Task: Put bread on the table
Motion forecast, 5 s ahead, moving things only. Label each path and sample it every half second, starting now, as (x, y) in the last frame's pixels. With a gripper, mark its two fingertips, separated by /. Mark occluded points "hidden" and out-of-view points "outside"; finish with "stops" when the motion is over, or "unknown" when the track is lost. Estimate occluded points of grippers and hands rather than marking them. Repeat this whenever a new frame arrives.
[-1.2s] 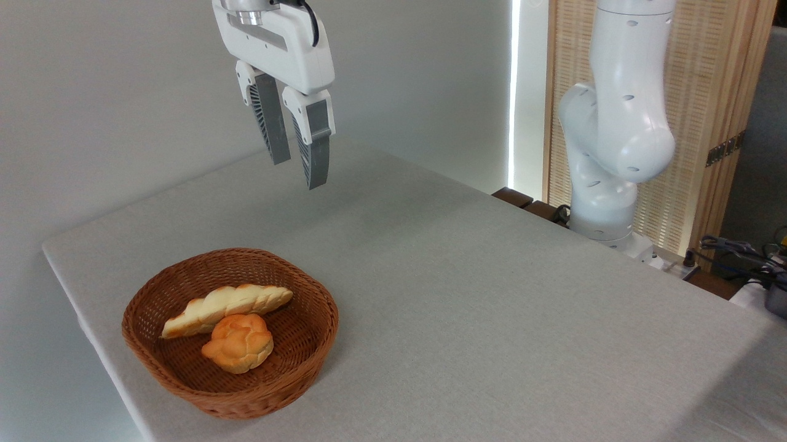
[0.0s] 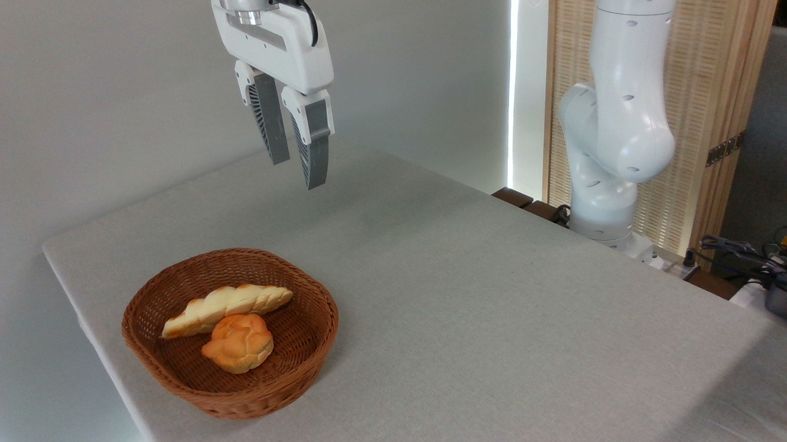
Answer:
long pale braided bread: (225, 308) (225, 308) (225, 308) (225, 307) (224, 304) (224, 303) (223, 299) (252, 271) (289, 237) (319, 222) (338, 236)
robot gripper: (282, 161)/(316, 187) (261, 191)/(294, 219) (241, 220)/(272, 251) (226, 251)/(253, 278) (215, 282)/(235, 302) (215, 292)/(233, 310) (220, 294)/(230, 308) (248, 266)/(257, 278) (282, 230)/(293, 242) (303, 208)/(319, 220) (306, 205)/(330, 221)

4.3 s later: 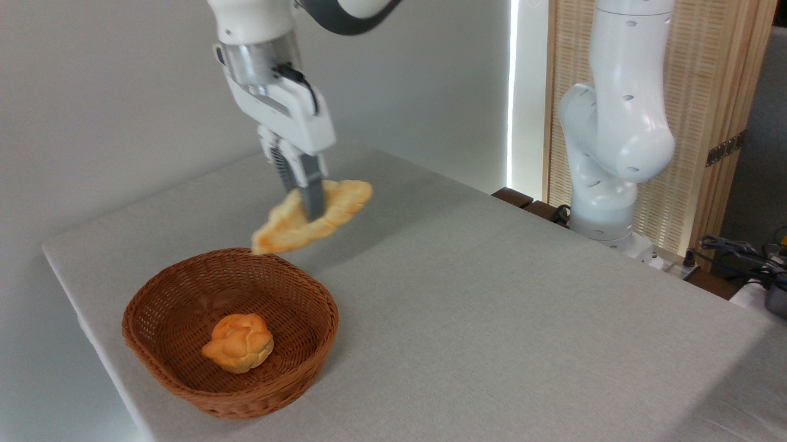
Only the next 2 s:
long pale braided bread: (311, 216) (330, 230) (349, 244) stops
robot gripper: (303, 209)/(315, 220) (305, 206)/(326, 221) (307, 204)/(337, 222) (278, 172)/(310, 195) (261, 153)/(294, 179)

